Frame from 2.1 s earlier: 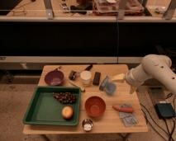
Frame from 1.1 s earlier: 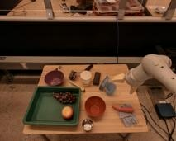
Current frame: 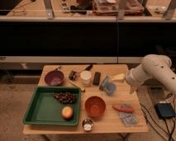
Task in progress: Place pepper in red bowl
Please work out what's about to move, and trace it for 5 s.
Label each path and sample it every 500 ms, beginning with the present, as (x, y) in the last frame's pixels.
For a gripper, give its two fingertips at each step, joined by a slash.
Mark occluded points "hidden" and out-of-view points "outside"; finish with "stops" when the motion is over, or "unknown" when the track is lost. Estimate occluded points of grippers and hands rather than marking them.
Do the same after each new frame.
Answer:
red pepper: (123, 109) (123, 109) (123, 109) (123, 109) (123, 109) (123, 109) (123, 109) (123, 109) (123, 110) (121, 113) (120, 112)
robot's right gripper: (129, 92)/(112, 82) (129, 92)/(112, 82) (129, 92)/(111, 82) (133, 101)/(114, 91) (140, 105)/(122, 94) (141, 114)/(122, 102) (139, 118)/(121, 106) (135, 118)/(118, 106) (133, 117)/(119, 107) (124, 114)/(120, 111) (121, 112)/(120, 111)

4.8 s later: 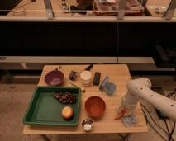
red pepper: (121, 114) (117, 109) (114, 105) (100, 111) (95, 111) (96, 109) (94, 112) (92, 114) stops
red bowl: (95, 107) (95, 107) (95, 107) (92, 108) (91, 109) (91, 109) (91, 110) (90, 111) stops
small metal cup: (87, 125) (87, 125) (87, 125) (87, 125) (87, 126) (87, 126) (87, 127) (86, 129) stops
robot's right gripper: (122, 112)/(121, 112) (121, 108)/(120, 107) (114, 103)/(113, 103) (99, 109)/(98, 109) (96, 108)/(95, 108) (99, 104)/(98, 104) (97, 108)/(96, 107) (92, 110)/(91, 110) (93, 110)/(91, 109) (94, 111)/(89, 109) (94, 110)/(89, 109)

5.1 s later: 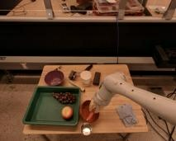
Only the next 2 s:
red pepper: (91, 115) (91, 115) (92, 115) (94, 113) (95, 113)
robot's right gripper: (94, 110)/(90, 109) (97, 111)/(86, 108) (101, 112)/(83, 106) (101, 112)/(83, 106) (102, 110)/(83, 105)

